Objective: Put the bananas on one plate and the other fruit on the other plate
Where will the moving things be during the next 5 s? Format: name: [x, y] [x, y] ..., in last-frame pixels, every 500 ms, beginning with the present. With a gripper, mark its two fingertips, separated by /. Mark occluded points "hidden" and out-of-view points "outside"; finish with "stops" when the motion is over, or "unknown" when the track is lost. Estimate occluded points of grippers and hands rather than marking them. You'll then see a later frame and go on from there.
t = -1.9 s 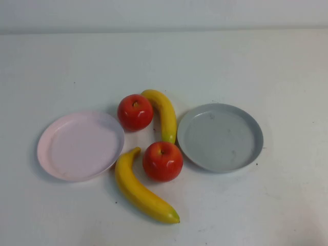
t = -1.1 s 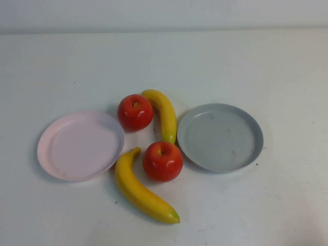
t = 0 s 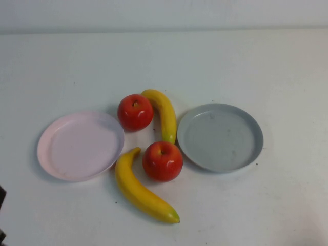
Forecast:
red apple: [135, 112] [135, 112] [135, 112] [135, 113] [135, 109] [134, 105] [135, 104] [106, 78] [73, 98] [66, 130] [68, 135]
robot's left gripper: outside [46, 173]/[46, 173] [97, 118]/[99, 118] [121, 95]/[137, 116] [131, 91]/[138, 117] [131, 88]/[141, 112] [131, 92]/[141, 112] [104, 54]/[122, 73] [58, 82]/[81, 101] [57, 119]/[81, 131] [54, 125]/[81, 136]

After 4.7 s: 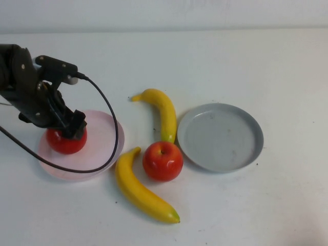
red apple: [67, 135] [68, 135] [70, 136] [71, 137] [72, 138] stops
robot's left gripper: [55, 125]/[80, 134] [51, 119]/[80, 130] [93, 98]/[117, 119] [170, 142]/[181, 171] [170, 142]/[179, 171] [161, 135]/[172, 162] [165, 145]/[176, 169] [167, 145]/[173, 158] [154, 129]/[170, 155] [159, 134]/[175, 162] [159, 142]/[175, 170]

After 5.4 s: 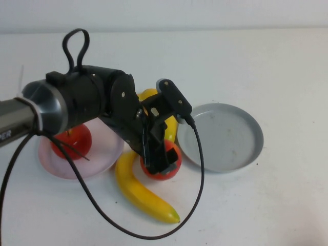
red apple: [71, 140] [70, 140] [59, 139] stops
red apple: [161, 159] [104, 128] [98, 134] stops
robot's left gripper: [158, 143]/[172, 167] [95, 114]/[119, 128] [90, 120]/[114, 134] [79, 103]/[108, 119] [52, 109]/[54, 110] [18, 157]/[18, 157] [19, 163]/[19, 163] outside outside stops

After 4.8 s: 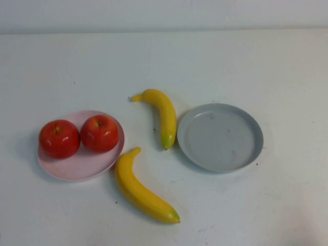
yellow banana: [141, 190] [141, 190] [141, 190] [141, 190] [141, 190] [143, 189] [152, 173] [189, 147] [233, 128] [230, 130] [230, 131]
robot's right gripper: outside outside outside [248, 170]/[248, 170] [142, 205]/[153, 191] [130, 200]/[147, 183] [139, 197]/[151, 186] [197, 122]/[212, 115] [223, 132]/[237, 128] [210, 126]/[233, 119] [144, 90]/[163, 79]

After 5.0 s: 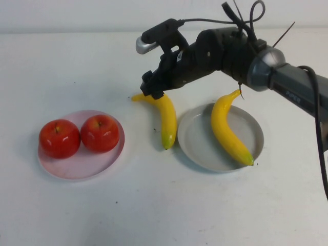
yellow banana: [230, 131] [230, 131] [238, 134] stops
yellow banana: [162, 113] [162, 113] [165, 105] [192, 123] [214, 138] stops
grey plate: [220, 137] [220, 137] [235, 137] stops
robot's right gripper: [144, 90]/[163, 79] [152, 113]/[168, 101] [156, 99]/[168, 94] [195, 118]/[210, 116] [210, 128]/[230, 123] [236, 121]/[242, 119] [289, 189]/[289, 189] [286, 183]/[286, 183] outside outside outside

